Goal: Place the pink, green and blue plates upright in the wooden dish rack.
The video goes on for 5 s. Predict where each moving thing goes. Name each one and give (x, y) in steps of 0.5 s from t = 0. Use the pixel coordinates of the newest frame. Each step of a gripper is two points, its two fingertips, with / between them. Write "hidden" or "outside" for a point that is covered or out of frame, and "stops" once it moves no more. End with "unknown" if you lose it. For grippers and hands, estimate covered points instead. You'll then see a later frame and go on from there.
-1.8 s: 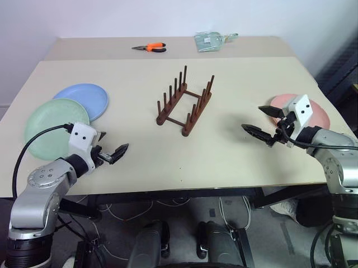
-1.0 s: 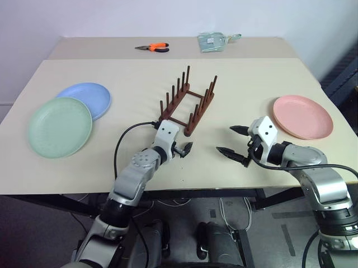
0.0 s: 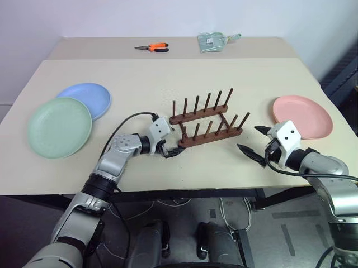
wooden dish rack: (207, 121) (207, 116) (207, 111) (204, 110) (204, 110) (205, 110) (206, 110) (207, 110) (210, 110) stops
pink plate: (303, 117) (303, 117) (304, 117) (300, 115) (294, 75) (265, 54) (246, 68) (245, 80) (246, 89) stops
green plate: (60, 127) (61, 127) (61, 127) (58, 130) (56, 131) (58, 130) (59, 129) (60, 128) (64, 125) (90, 102) (129, 84)
left gripper: (175, 130)/(186, 148) (174, 130)/(185, 143) (173, 131)/(185, 138) (167, 129)/(178, 135) (161, 129)/(170, 136) (164, 132)/(172, 141) (143, 132)/(150, 141) (80, 124)/(85, 136) (39, 132)/(41, 138) (62, 115)/(64, 120) (79, 93)/(81, 97)
right gripper: (254, 127)/(237, 144) (255, 126)/(241, 139) (256, 125)/(246, 133) (280, 123)/(273, 129) (285, 86)/(281, 89) (267, 58)/(263, 60) (249, 58)/(244, 65) (237, 55)/(226, 78) (208, 74)/(196, 108) (199, 89)/(188, 123) (193, 94)/(185, 119)

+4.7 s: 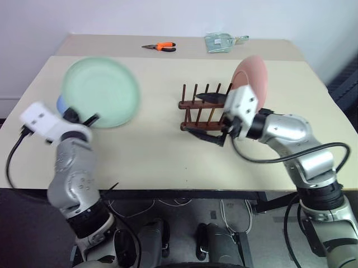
wooden dish rack: (213, 110) (209, 110) (205, 109) (205, 109) (203, 109) (203, 109) (205, 109) (206, 109) (204, 109) stops
pink plate: (249, 90) (244, 89) (239, 88) (239, 87) (237, 87) (237, 87) (239, 87) (242, 88) (240, 87) (237, 87) (237, 87)
green plate: (101, 92) (147, 78) (194, 64) (209, 46) (214, 68) (211, 87) (213, 87) (215, 88) (213, 88) stops
blue plate: (86, 100) (82, 102) (77, 105) (77, 104) (74, 104) (74, 104) (81, 101) (102, 91) (131, 77) (160, 64) (174, 41)
left gripper: (71, 108)/(73, 113) (84, 82)/(86, 87) (96, 56)/(99, 61) (105, 107)/(126, 109) (113, 114)/(134, 117) (93, 108)/(108, 115) (68, 104)/(66, 113) (78, 103)/(80, 107) (94, 81)/(96, 87) (111, 59)/(112, 67) (102, 102)/(120, 105)
right gripper: (196, 95)/(184, 128) (191, 94)/(186, 113) (186, 92)/(189, 98) (210, 38)/(206, 39) (215, 56)/(211, 57) (225, 39)/(202, 51) (216, 24)/(191, 53) (192, 60)/(176, 84) (176, 81)/(169, 96) (159, 102)/(162, 107) (173, 50)/(170, 51)

